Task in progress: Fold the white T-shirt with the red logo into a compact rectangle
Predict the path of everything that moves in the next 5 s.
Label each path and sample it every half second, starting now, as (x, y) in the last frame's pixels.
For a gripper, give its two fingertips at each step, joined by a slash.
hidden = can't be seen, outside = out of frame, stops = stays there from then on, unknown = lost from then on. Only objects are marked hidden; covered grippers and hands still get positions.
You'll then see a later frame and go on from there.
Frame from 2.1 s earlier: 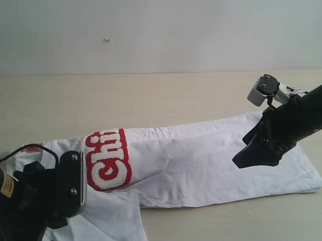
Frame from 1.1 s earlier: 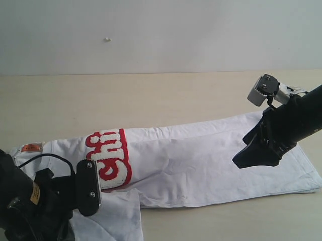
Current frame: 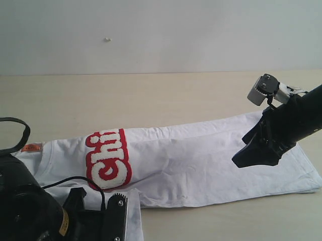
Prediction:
robot's left gripper: outside (85, 226)/outside outside (74, 147)/(74, 149) (87, 108)/(91, 142) (37, 114)/(48, 160) (57, 206)/(51, 240) (72, 214)/outside (65, 208)/(62, 215) (76, 208)/(76, 211) (72, 155)/(72, 157)
robot's right gripper: (233, 163)/(243, 144) (233, 163)/(243, 144) (233, 163)/(243, 144) (232, 162)/(242, 143) (232, 162)/(242, 143) (232, 162)/(242, 143) (230, 160)/(240, 142) (229, 160)/(240, 142) (228, 160)/(239, 142) stops

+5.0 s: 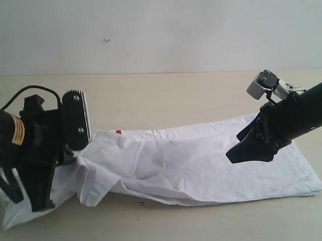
robot's left gripper: (71, 160)/(71, 162) (72, 125)/(83, 150) (54, 140)/(62, 173) (76, 150)/(73, 188) (94, 146)/(94, 147) (81, 138)/(81, 140) (49, 107)/(60, 118) (18, 145)/(43, 147) outside/(29, 172) outside/(33, 188) (11, 217)/(44, 202)

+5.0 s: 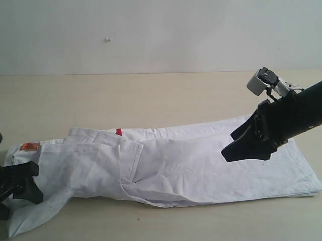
white T-shirt with red logo: (154, 166) (150, 165) (137, 166) (137, 166) (137, 166) (140, 166) (147, 166) (139, 156) (133, 150) (147, 162) (156, 168)
robot's left gripper: (11, 217)/(44, 202) (7, 184)/(9, 184) outside/(9, 159) outside/(5, 159) outside outside (23, 169)/(36, 165) outside (141, 110)/(146, 109) (159, 122)/(175, 125) (140, 169)/(150, 174)
robot's right gripper: (222, 157)/(231, 140) (221, 156)/(231, 139) (221, 156)/(230, 139) (219, 155)/(228, 138) (219, 154)/(227, 136) (218, 152)/(226, 134) (218, 152)/(226, 134) (217, 151)/(226, 134) (216, 148)/(225, 132) stops

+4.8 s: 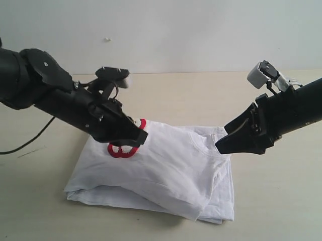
white T-shirt with red logo: (155, 170) (157, 166) (154, 162) (151, 158) (152, 153) (153, 148) stops
robot's left gripper: (139, 144)/(144, 146) (144, 171)/(160, 177) (134, 145)/(150, 150) (111, 125)/(111, 125) (93, 100)/(93, 100) (82, 108)/(82, 108) (40, 78)/(41, 79) outside outside outside outside
robot's right gripper: (216, 149)/(225, 132) (215, 149)/(224, 132) (216, 148)/(225, 132) (203, 162)/(209, 153) (203, 156)/(203, 156) (200, 140)/(200, 139) (211, 83)/(211, 83) (252, 63)/(252, 63) outside outside outside

